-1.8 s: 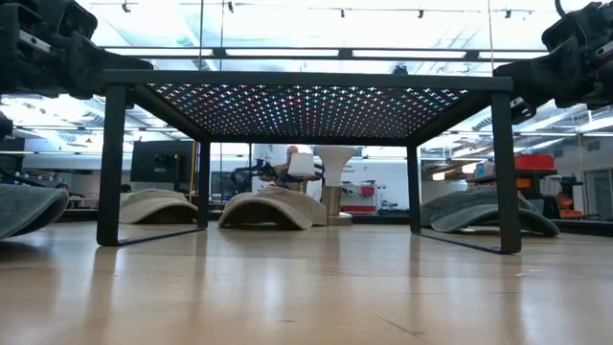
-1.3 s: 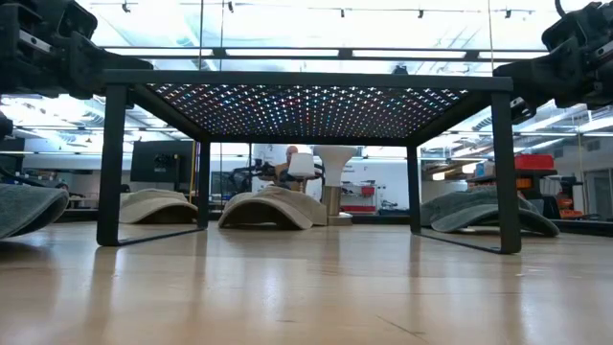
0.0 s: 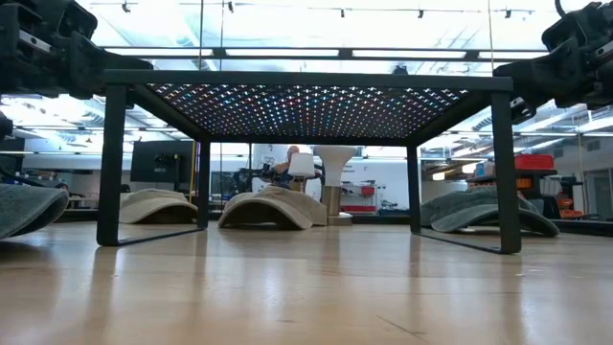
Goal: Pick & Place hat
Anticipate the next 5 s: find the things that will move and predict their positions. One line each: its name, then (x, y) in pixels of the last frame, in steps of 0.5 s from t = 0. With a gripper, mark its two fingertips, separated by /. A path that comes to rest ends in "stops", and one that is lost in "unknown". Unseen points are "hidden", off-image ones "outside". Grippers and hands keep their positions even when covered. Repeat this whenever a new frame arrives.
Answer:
robot's right gripper: (495, 72)/(492, 74) (495, 72)/(492, 74) (495, 72)/(492, 75) (495, 72)/(492, 74) (495, 60)/(492, 63) (490, 23)/(488, 27) outside outside outside outside outside

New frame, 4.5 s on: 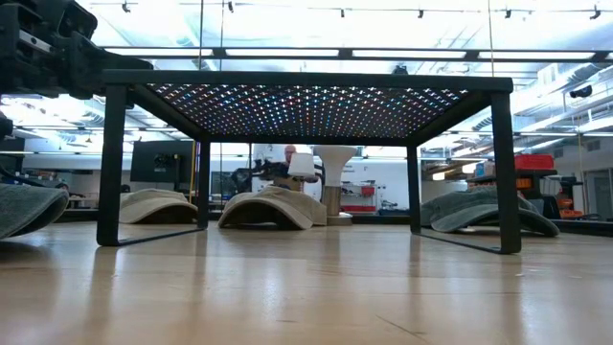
robot's right gripper: outside outside outside outside outside outside outside (407, 35)/(408, 37) (440, 100)/(450, 106) (455, 134)/(470, 137) (460, 161)/(475, 163)

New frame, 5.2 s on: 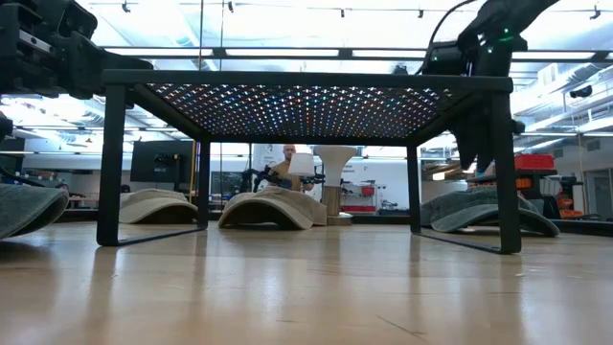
dark green baseball cap: (487, 211) (487, 211) (487, 212) (487, 213) (487, 213) (487, 213) (487, 213) (487, 212) (487, 210) (487, 206) (482, 192)
robot's right gripper: (458, 170)/(473, 172) (462, 191)/(479, 191) (464, 197)/(479, 197) (466, 197)/(477, 197) (467, 197)/(475, 197) (469, 197)/(474, 197) (470, 197)/(473, 197) (470, 197)/(473, 197) (470, 194)/(473, 194) (473, 185)/(476, 185) (464, 164)/(467, 164)

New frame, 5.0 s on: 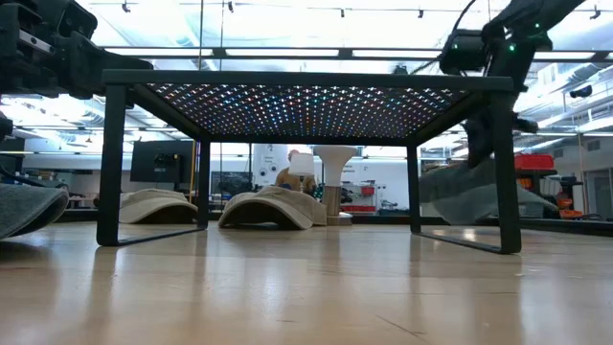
dark green baseball cap: (482, 192) (443, 146) (425, 103) (423, 67) (419, 50) (413, 37) (402, 31) (382, 32) (372, 35) (360, 36) (363, 40)
robot's right gripper: (464, 164)/(467, 164) (439, 117)/(442, 118) (433, 78)/(435, 79) (427, 39)/(429, 41) (421, 27)/(423, 30) (416, 6)/(418, 9) (399, 0)/(401, 4) (374, 1)/(377, 6) (366, 6)/(369, 10) (350, 6)/(353, 11) (354, 15)/(358, 20)

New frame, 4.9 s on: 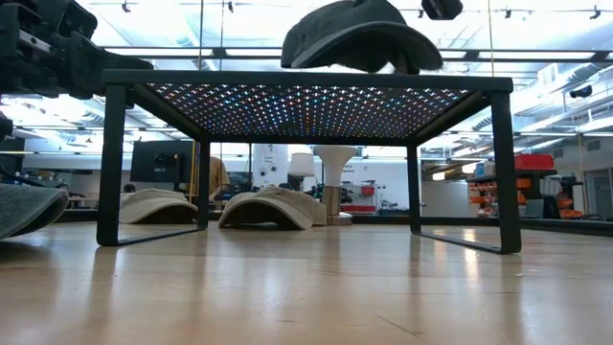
dark green baseball cap: (361, 36) (369, 56) (375, 52) (382, 53) (383, 55) (382, 58) (379, 58) (378, 58) stops
robot's right gripper: (352, 6)/(355, 11) (355, 28)/(359, 33) (364, 22)/(368, 27) (369, 27)/(373, 32) (371, 30)/(375, 34) (370, 32)/(373, 37) (369, 32)/(373, 37) (367, 30)/(368, 31) stops

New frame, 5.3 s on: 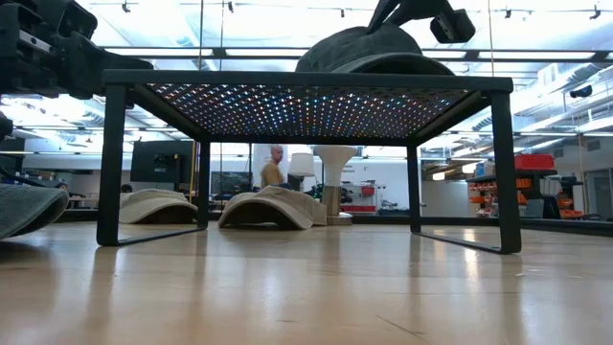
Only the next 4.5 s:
dark green baseball cap: (374, 60) (376, 80) stops
robot's right gripper: (364, 31)/(368, 36) (360, 26)/(371, 40) (371, 8)/(381, 25) outside/(392, 13) outside outside outside outside outside outside

